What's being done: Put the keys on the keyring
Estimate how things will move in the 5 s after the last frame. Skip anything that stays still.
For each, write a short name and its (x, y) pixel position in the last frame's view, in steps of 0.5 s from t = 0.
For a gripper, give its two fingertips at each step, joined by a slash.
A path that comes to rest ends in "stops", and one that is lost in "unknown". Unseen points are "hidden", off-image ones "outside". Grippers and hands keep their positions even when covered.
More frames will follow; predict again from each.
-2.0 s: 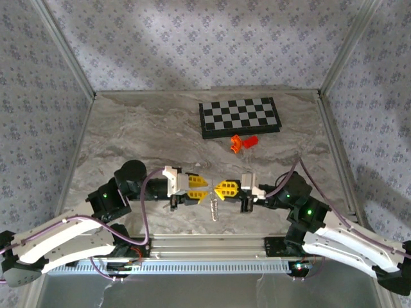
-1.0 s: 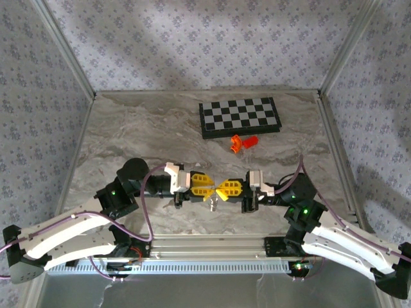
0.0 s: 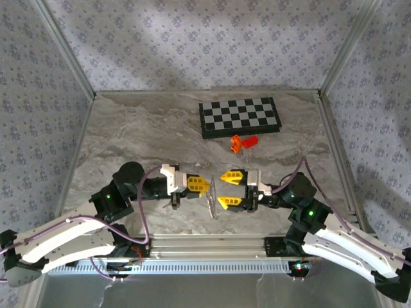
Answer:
metal keyring holder with rings: (212, 197) (197, 194) (188, 196) (182, 198) (177, 200) (173, 200) stops
key with red tag: (173, 203) (173, 203) (173, 203) (173, 203) (173, 203) (173, 203) (173, 203) (173, 203) (173, 203) (184, 199) (198, 194)
robot's left gripper: (209, 185)/(209, 185) (196, 183)/(196, 183) (187, 185)/(187, 185) (181, 191)/(181, 191) (177, 190)/(177, 190) (167, 190)/(167, 190) stops
robot's right gripper: (218, 197)/(220, 179) (211, 172)/(223, 151) (193, 175)/(205, 164) (180, 197)/(190, 187) (177, 201)/(183, 188) (177, 207)/(180, 195) (176, 206)/(179, 195) (175, 207)/(177, 199) (176, 205)/(177, 201) (176, 203)/(176, 203) (201, 192)/(201, 192)

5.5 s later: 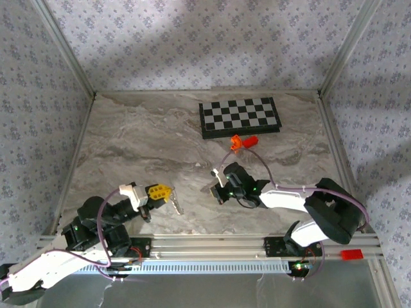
metal keyring holder with rings: (175, 200) (177, 199) (177, 199) (178, 199) (178, 199) (177, 200) (177, 199) (178, 199) (177, 199) (179, 199) (184, 201)
key with red tag: (212, 189) (211, 192) (212, 192) (214, 191) (215, 191) (215, 191) (215, 191) (215, 191) (215, 191) (212, 192) (205, 198)
robot's left gripper: (171, 188)/(171, 188) (173, 187)/(173, 187) (172, 188)/(172, 188) (173, 188)/(173, 188) (174, 188)/(174, 188) (174, 188)/(174, 188) (174, 188)/(174, 188) (174, 188)/(174, 188) (174, 188)/(174, 188) (175, 188)/(175, 188) (184, 193)/(184, 193)
robot's right gripper: (212, 189)/(212, 189) (214, 191)/(215, 191) (211, 186)/(218, 180) (216, 184)/(223, 179) (215, 190)/(220, 186) (212, 190)/(216, 187) (213, 190)/(215, 188) (213, 190)/(214, 189) (213, 190)/(214, 190) (210, 186)/(210, 186) (204, 190)/(204, 190)

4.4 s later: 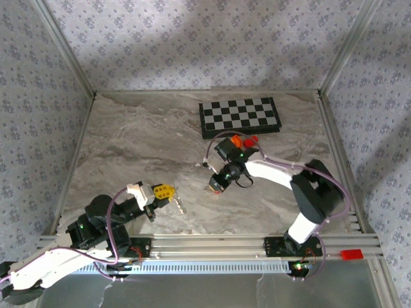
metal keyring holder with rings: (178, 199) (183, 201) (189, 202) (191, 202) stops
key with red tag: (214, 190) (206, 198) (200, 197) (199, 196) stops
robot's left gripper: (175, 188)/(175, 188) (181, 191)/(181, 191) (190, 195)/(190, 195) (191, 193)/(191, 193) stops
robot's right gripper: (212, 187)/(212, 187) (205, 191)/(205, 191) (201, 194)/(201, 194) (201, 188)/(201, 188) stops

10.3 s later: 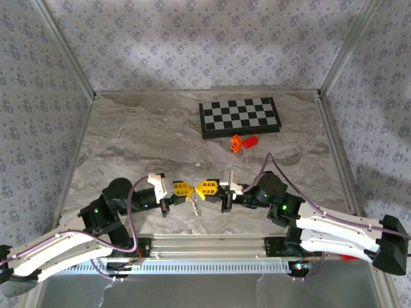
metal keyring holder with rings: (195, 198) (196, 199) (197, 201) (198, 202) (198, 204) (199, 204) (199, 205) (199, 204) (201, 203) (201, 201) (201, 199)
key with red tag: (197, 192) (198, 193) (199, 195) (200, 196) (201, 198) (202, 199) (202, 199) (203, 200) (204, 200) (205, 197) (206, 196)
robot's right gripper: (196, 189)/(196, 189) (197, 190)/(197, 190) (197, 193)/(197, 192) (198, 195)/(198, 195) (200, 198)/(200, 197) (201, 199)/(201, 199) (202, 200)/(202, 199) (203, 200)/(203, 200) (205, 201)/(205, 198) (207, 203)/(208, 199) (211, 200)/(212, 194)

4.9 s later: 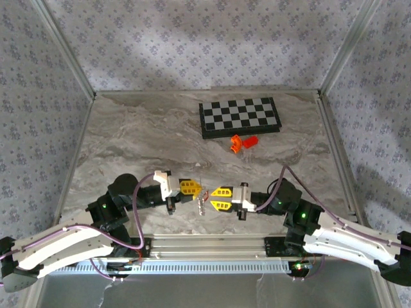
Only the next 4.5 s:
robot's left gripper: (201, 187)/(201, 187) (202, 190)/(202, 190) (204, 192)/(204, 192) (204, 192)/(204, 192) (204, 192)/(204, 192) (199, 185)/(200, 191) (201, 188)/(202, 195) (204, 193)/(205, 195) (204, 193)/(204, 193) (207, 192)/(207, 192)
robot's right gripper: (211, 201)/(211, 195) (211, 199)/(212, 192) (208, 197)/(209, 190) (207, 196)/(208, 192) (207, 194)/(207, 194) (207, 194)/(207, 194) (207, 197)/(207, 196) stops

